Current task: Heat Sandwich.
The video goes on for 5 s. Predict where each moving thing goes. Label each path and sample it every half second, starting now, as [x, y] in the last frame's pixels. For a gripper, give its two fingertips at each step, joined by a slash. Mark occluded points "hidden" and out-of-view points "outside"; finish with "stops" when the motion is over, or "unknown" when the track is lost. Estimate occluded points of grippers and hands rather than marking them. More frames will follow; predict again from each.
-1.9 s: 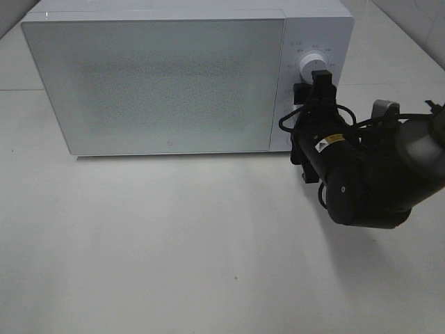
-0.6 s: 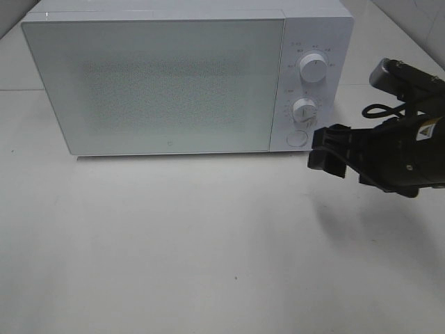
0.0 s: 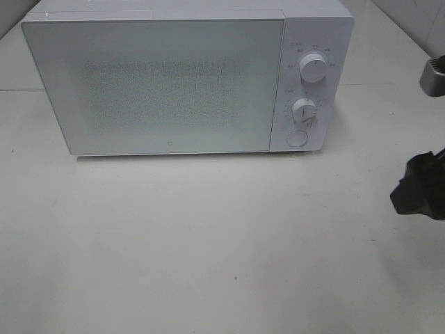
black robot gripper: [410, 164]/[394, 199] outside outside outside outside outside outside outside [398, 118]/[403, 145] [380, 125]/[379, 156] [344, 144]/[335, 178]

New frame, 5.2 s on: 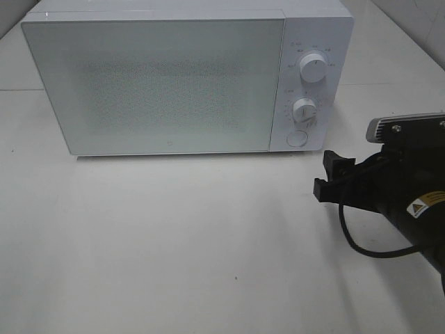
white microwave door: [161, 88] [161, 88] [161, 88] [161, 88] [161, 88] [161, 88] [161, 88] [161, 88] [161, 88] [161, 88] [154, 106]
black robot gripper: [327, 154]/[317, 188] [309, 154]/[298, 186] [324, 144]/[318, 183] [335, 140]/[334, 179] [336, 159]/[337, 170] [316, 158]/[317, 170] [300, 144]/[301, 154] [297, 137]/[298, 145] [296, 135]/[297, 143] stops

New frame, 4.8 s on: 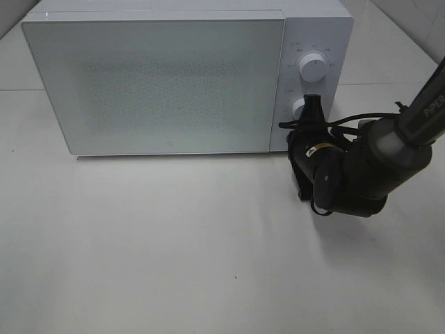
white microwave door: [161, 88] [138, 131] [99, 153] [88, 159] stops
black robot gripper: [294, 134]/[295, 141] [294, 134]/[295, 141] [294, 134]/[295, 142] [296, 136]/[296, 144] [296, 142]/[297, 149] [286, 154]/[290, 160] [289, 208]/[291, 215] [300, 200]/[306, 207] [298, 192]/[301, 199] [302, 190]/[302, 199] [310, 177]/[299, 200]

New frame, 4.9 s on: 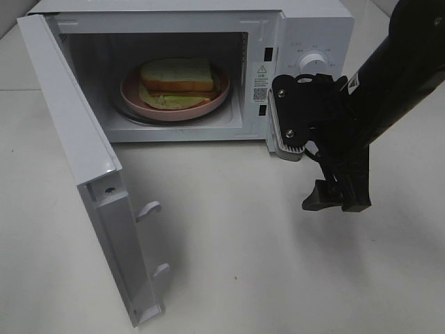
pink plate with sandwich: [175, 90] [175, 90] [175, 90] [175, 90] [175, 90] [175, 90] [177, 89] [184, 87] [184, 89] [184, 96] [175, 102]
black robot gripper: [316, 183]/[305, 206] [284, 152]/[275, 175] [251, 122]/[245, 145] [226, 111]/[221, 138] [209, 102]/[205, 134] [200, 96]/[198, 127] [195, 94]/[194, 121] [194, 101]/[194, 113] [196, 106]/[196, 114] [204, 110]/[203, 119] [208, 113]/[206, 122]

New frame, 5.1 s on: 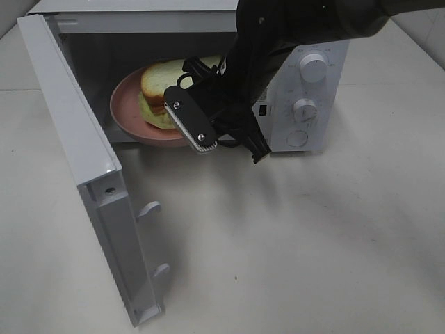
pink plate with sandwich: [172, 103] [183, 117] [204, 131] [243, 145] [278, 161] [321, 170] [368, 165] [404, 157] [442, 152] [444, 170] [444, 176]
black robot gripper: [208, 113]/[206, 122] [224, 128]/[222, 137] [250, 142]/[248, 152] [296, 157]/[294, 168] [336, 176]/[334, 187] [379, 187]/[376, 199] [415, 183]/[412, 195] [431, 175]/[430, 186] [444, 171]/[444, 183] [439, 186]/[437, 198] [444, 184]/[444, 195]

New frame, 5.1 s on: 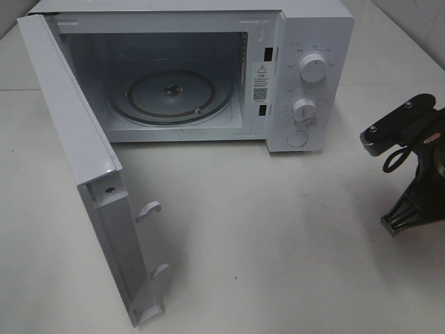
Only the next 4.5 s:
pink plate with sandwich: [444, 177] [444, 181] [444, 198] [444, 212] stops
black robot gripper: [444, 184]/[444, 195] [444, 184]/[444, 195] [444, 200]/[444, 212] [443, 213]/[440, 224] [442, 216]/[439, 228] [440, 208]/[418, 233] [433, 203]/[403, 225] [444, 188]/[435, 209] outside outside

